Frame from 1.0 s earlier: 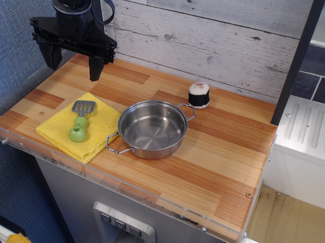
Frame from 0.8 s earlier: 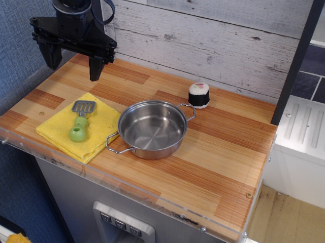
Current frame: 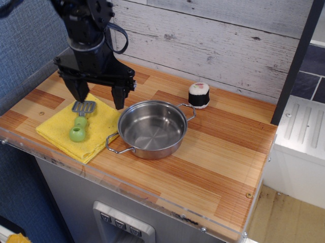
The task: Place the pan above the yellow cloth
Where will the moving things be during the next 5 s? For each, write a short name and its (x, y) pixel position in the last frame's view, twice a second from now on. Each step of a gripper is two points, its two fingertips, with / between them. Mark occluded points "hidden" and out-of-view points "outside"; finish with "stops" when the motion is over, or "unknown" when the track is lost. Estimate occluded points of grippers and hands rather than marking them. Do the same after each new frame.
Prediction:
silver two-handled pan: (152, 130) (152, 130) (152, 130) (161, 133) (172, 136) (166, 121) (151, 92) (145, 86) (140, 83) (136, 83) (135, 84)
black robot gripper: (81, 102)/(119, 109) (93, 115)/(129, 120) (111, 121)/(144, 126) (127, 132)/(151, 137) (139, 137)/(145, 139) (136, 129)/(141, 131) (118, 100)/(124, 102) (114, 93)/(120, 95) (111, 89)/(117, 90) (107, 91)/(115, 91) (99, 94)/(123, 91)

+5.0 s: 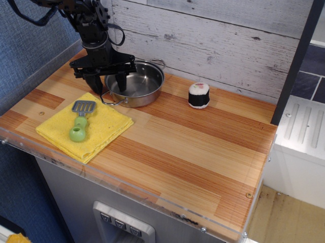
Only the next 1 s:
black robot gripper: (99, 94)/(123, 91) (87, 67)/(117, 66) (75, 40)/(111, 42)

